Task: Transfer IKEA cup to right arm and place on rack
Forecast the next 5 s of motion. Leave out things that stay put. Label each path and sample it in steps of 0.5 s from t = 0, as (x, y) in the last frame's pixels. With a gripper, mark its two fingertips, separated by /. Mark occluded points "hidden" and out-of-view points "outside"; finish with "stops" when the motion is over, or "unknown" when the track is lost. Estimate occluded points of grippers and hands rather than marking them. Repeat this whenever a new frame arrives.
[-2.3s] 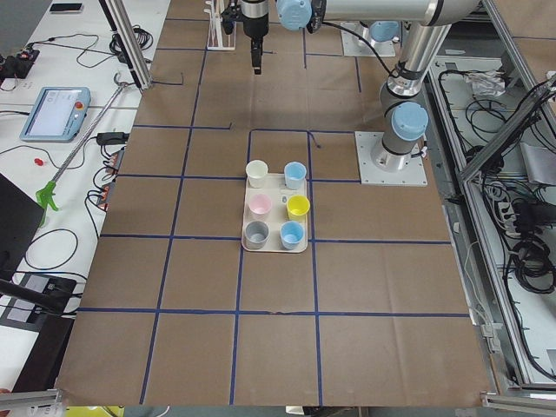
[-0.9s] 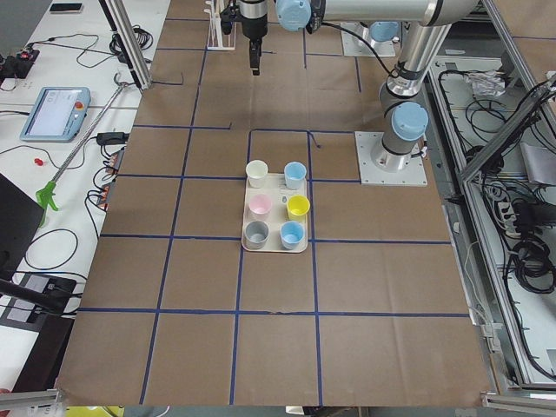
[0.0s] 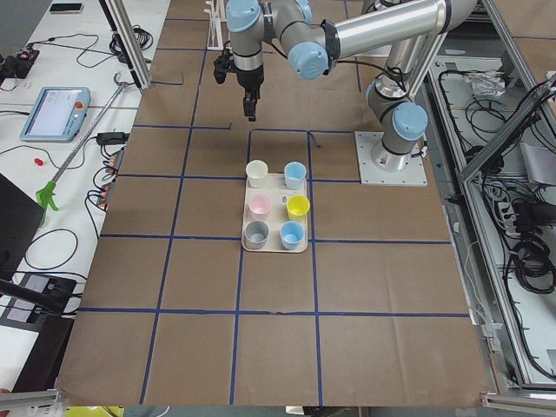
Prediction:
cream cup: (256, 173) (256, 173) (256, 173) (256, 173) (256, 173) (256, 172) (252, 164) (248, 157) (239, 140) (226, 118) (214, 99)
robot's left gripper: (253, 121)/(257, 101) (254, 135)/(258, 115) (252, 157)/(256, 137) (257, 169)/(260, 150) (260, 174)/(262, 155) (260, 174)/(261, 158) (259, 167)/(259, 166) (253, 156)/(253, 156) (241, 128)/(241, 127) (225, 115)/(225, 114) (208, 97)/(209, 97)

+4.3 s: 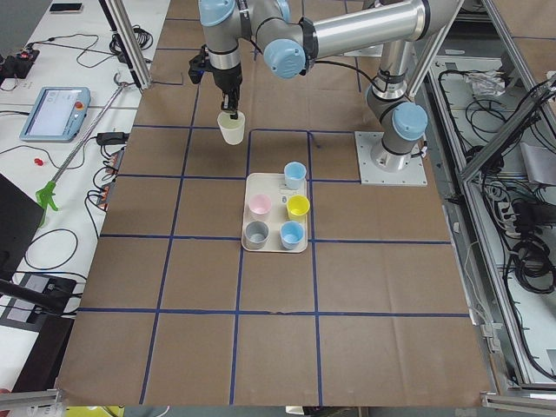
cream cup: (232, 127) (219, 107) (207, 88) (215, 64) (232, 39) (237, 32) stops
robot's left gripper: (235, 119)/(235, 118) (214, 105)/(214, 104) (207, 86)/(208, 85) (222, 56)/(222, 55) (243, 31)/(244, 31) stops
robot's right gripper: outside outside outside outside/(239, 10) outside/(236, 21) (232, 6)/(240, 29) (234, 14)/(243, 36) (234, 18)/(243, 40) (232, 19)/(242, 41) (229, 21)/(239, 43) (228, 24)/(238, 45)

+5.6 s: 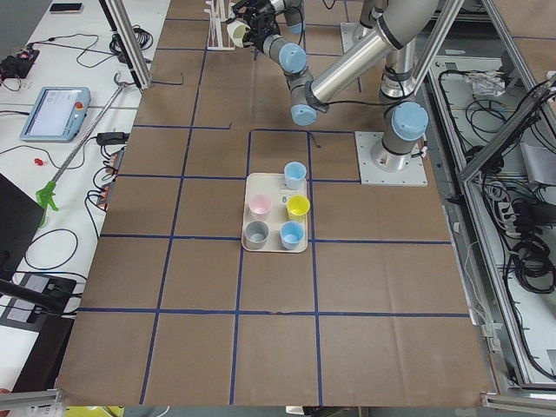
cream cup: (238, 33) (238, 33) (238, 31) (237, 27) (231, 17) (225, 9) (218, 3) hidden hidden hidden hidden
robot's left gripper: (248, 30)/(248, 29) (247, 29)/(248, 29) (241, 31)/(253, 25) (235, 36)/(254, 25) (230, 52)/(248, 38) (221, 71)/(234, 52) (222, 76)/(229, 57) (247, 77)/(251, 60) (264, 71)/(265, 54) (270, 77)/(271, 60) (285, 106)/(285, 87)
robot's right gripper: (228, 25)/(237, 44) (229, 27)/(236, 42) (229, 26)/(236, 41) (227, 23)/(234, 39) (221, 11)/(227, 27) (218, 1)/(220, 11) outside outside outside outside outside

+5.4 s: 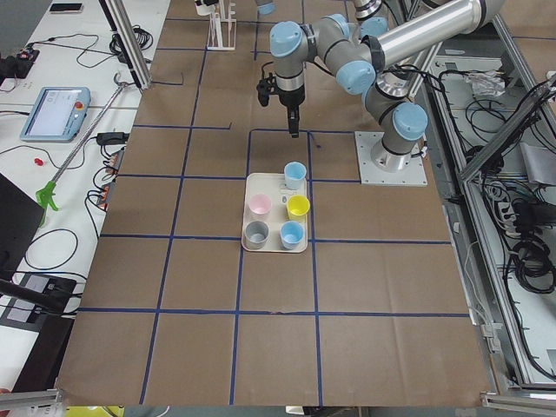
cream cup: (205, 5) (207, 14) stops
light blue cup: (295, 175) (295, 175) (295, 175) (295, 175) (295, 175) (295, 175) (294, 174) (293, 171) (273, 152) (251, 130) (230, 113)
robot's left gripper: (296, 138)/(296, 118) (300, 150)/(300, 129) (298, 155)/(298, 135) (292, 167)/(292, 147) (293, 172)/(295, 153) (296, 173)/(297, 155) (297, 168)/(297, 164) (295, 164)/(295, 164) (285, 140)/(285, 140) (258, 119)/(258, 119) (227, 107)/(227, 107)
robot's right gripper: (198, 3)/outside (199, 5)/outside (199, 3)/outside outside outside outside outside/(205, 7) (207, 1)/(210, 16) (212, 8)/(217, 26) (216, 14)/(222, 33) (217, 14)/(224, 34)

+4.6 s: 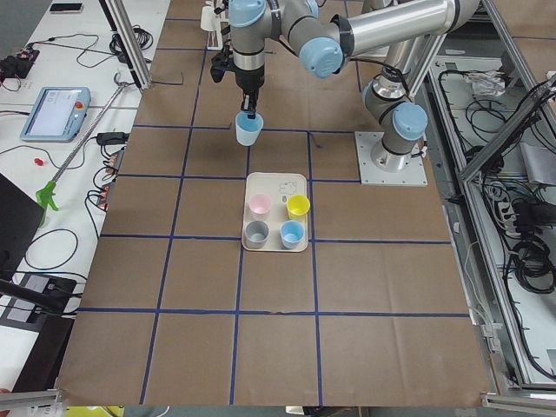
light blue cup: (248, 128) (228, 111) (207, 93) (208, 76) (217, 58) (222, 49) (224, 46) stops
robot's left gripper: (254, 118)/(254, 118) (224, 106)/(225, 105) (211, 89)/(211, 88) (218, 64)/(218, 63) (229, 54)/(229, 54) (232, 48)/(233, 48) (235, 43)/(236, 43) stops
robot's right gripper: (216, 14)/(222, 34) (217, 13)/(224, 34) (216, 10)/(223, 31) (215, 8)/(223, 29) (215, 9)/(224, 30) (215, 6)/(223, 28) (216, 9)/(224, 30) (216, 17)/(224, 37) (217, 25)/(226, 44) (219, 28)/(228, 48) (221, 30)/(230, 50)

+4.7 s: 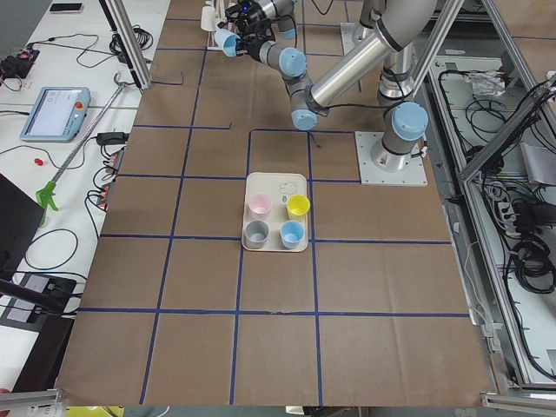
light blue cup: (227, 43) (227, 43) (227, 43) (227, 43) (227, 43) (227, 42) (225, 36) (220, 26) (215, 17) (210, 7) (208, 0)
robot's left gripper: (238, 41)/(238, 40) (238, 40)/(238, 40) (237, 40)/(238, 39) (238, 39)/(238, 39) (238, 39)/(238, 39) (238, 39)/(238, 39) (232, 41)/(242, 36) (226, 46)/(245, 37) (213, 69)/(230, 56) (203, 80)/(219, 63) (192, 66)/(205, 49)
robot's right gripper: (220, 29)/(229, 48) (221, 30)/(230, 50) (221, 30)/(230, 51) (219, 30)/(227, 50) (218, 31)/(226, 50) (218, 35)/(225, 49) (218, 35)/(225, 49) (213, 26)/(220, 41) (205, 8)/(210, 22) outside/(204, 6) outside

